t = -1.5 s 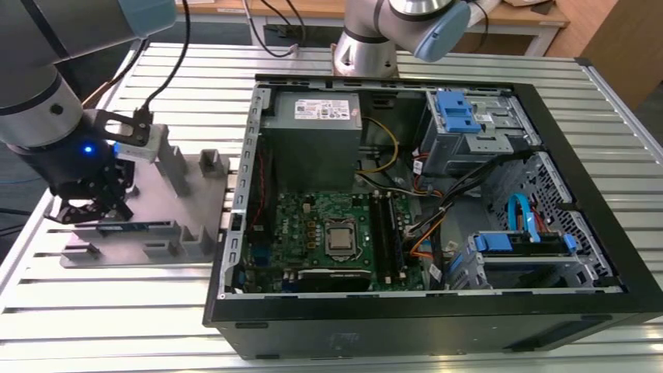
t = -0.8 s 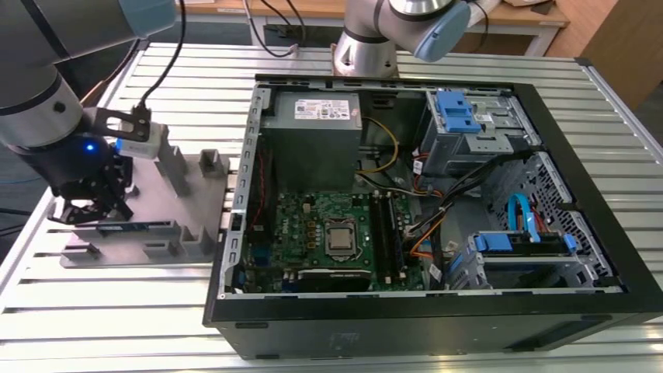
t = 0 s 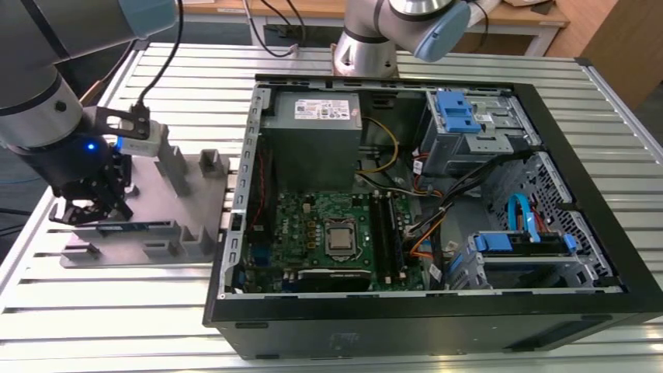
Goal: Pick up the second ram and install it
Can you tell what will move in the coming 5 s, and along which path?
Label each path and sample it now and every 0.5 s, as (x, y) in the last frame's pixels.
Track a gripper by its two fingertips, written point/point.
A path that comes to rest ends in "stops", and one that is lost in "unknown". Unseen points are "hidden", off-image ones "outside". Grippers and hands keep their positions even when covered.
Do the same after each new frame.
gripper: (124, 216)/(123, 216) (123, 216)/(123, 216) (123, 216)/(123, 216) (123, 216)/(123, 217) (123, 217)/(123, 217) (123, 216)/(122, 218) (126, 211)/(120, 223) (125, 213)/(119, 225) (126, 217)/(120, 229) (128, 219)/(123, 232) (129, 220)/(125, 232)

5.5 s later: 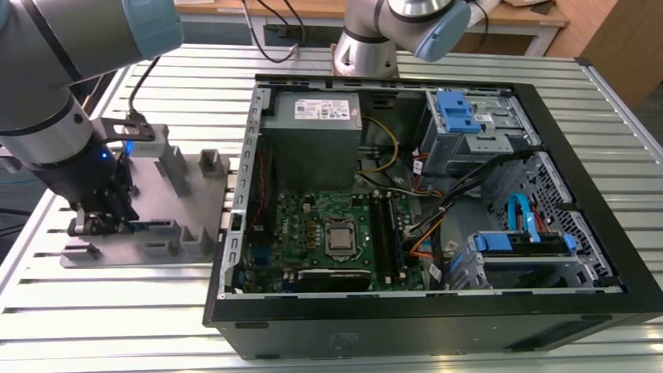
blue RAM stick: (125, 228) (125, 228) (125, 228) (125, 228) (125, 228) (125, 228) (125, 228) (124, 226) (121, 223) (117, 219) (115, 215)
gripper: (130, 220)/(126, 232) (130, 220)/(126, 232) (130, 223)/(128, 229) (129, 225)/(128, 227) (129, 225)/(128, 227) (129, 225)/(128, 227) (129, 226)/(128, 228) (128, 224)/(128, 226) (125, 220)/(124, 222) (122, 217)/(121, 219) (119, 213)/(118, 215)

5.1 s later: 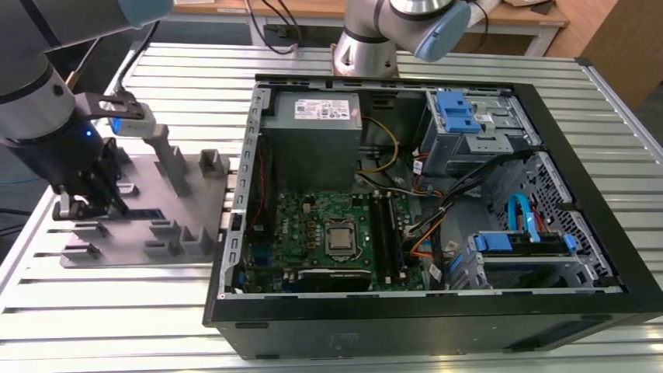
blue RAM stick: (114, 214) (111, 212) (109, 208) (107, 205) (104, 201) (101, 198) (99, 195) (97, 192) (94, 189) (90, 186) (86, 183)
gripper: (119, 213)/(118, 215) (116, 209)/(115, 211) (113, 205)/(112, 207) (110, 202)/(109, 204) (107, 198)/(107, 201) (105, 195)/(104, 198) (102, 192)/(101, 194) (100, 189)/(99, 192) (98, 186)/(97, 189) (95, 183)/(94, 185) (92, 179)/(91, 182)

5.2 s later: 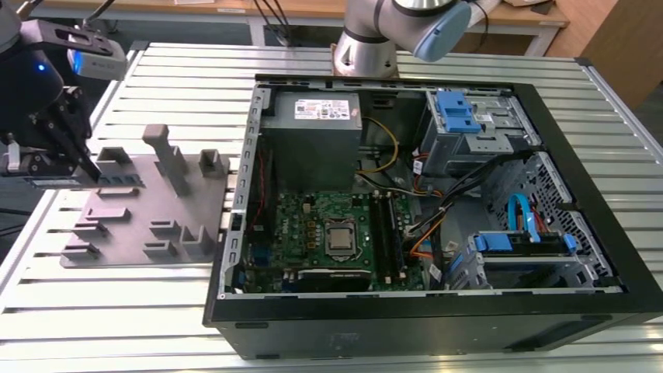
blue RAM stick: (85, 181) (80, 176) (76, 171) (70, 168) (66, 163) (63, 159) (60, 155) (57, 151) (54, 147) (50, 143) (47, 140)
gripper: (91, 178)/(90, 180) (87, 173)/(86, 176) (83, 169)/(82, 171) (80, 164)/(79, 167) (77, 160)/(75, 163) (73, 155)/(72, 158) (69, 151)/(68, 154) (66, 147)/(65, 149) (63, 143)/(62, 146) (60, 139)/(58, 142) (57, 135)/(55, 138)

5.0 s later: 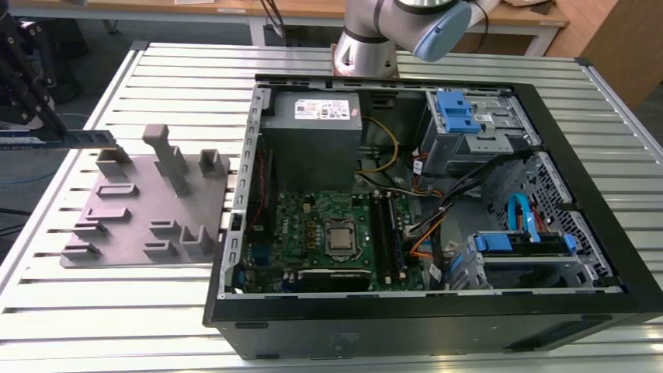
blue RAM stick: (47, 140) (43, 136) (39, 132) (35, 126) (30, 121) (26, 115) (23, 112) (22, 110) (21, 108) (26, 107) (40, 107)
gripper: (57, 135)/(55, 138) (53, 131)/(52, 134) (50, 127)/(48, 129) (46, 122)/(45, 125) (43, 118)/(41, 120) (38, 112)/(36, 115) (33, 105)/(31, 108) (31, 103)/(29, 105) (31, 103)/(29, 105) (36, 103)/(35, 105) (52, 103)/(51, 106)

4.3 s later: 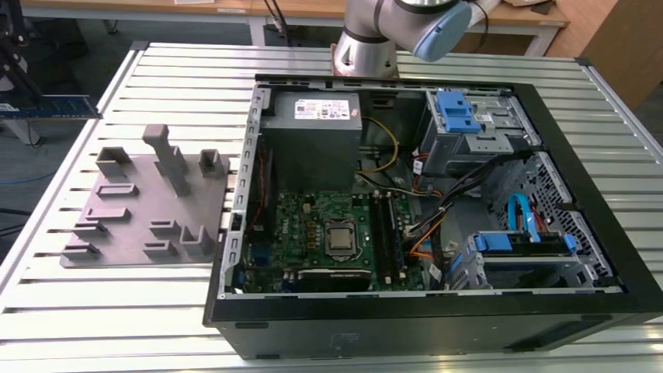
blue RAM stick: (21, 107) (34, 107) (48, 107) (62, 108) (78, 108) (90, 109) (101, 109) (112, 109) (123, 109) (133, 109) (144, 109)
gripper: (32, 103)/(31, 105) (45, 103)/(44, 105) (63, 103)/(61, 106) (77, 104)/(76, 106) (90, 104)/(88, 106) (102, 104)/(101, 107) (114, 105)/(112, 107) (124, 105)/(123, 107) (135, 105)/(134, 107) (146, 105)/(145, 108) (157, 105)/(156, 108)

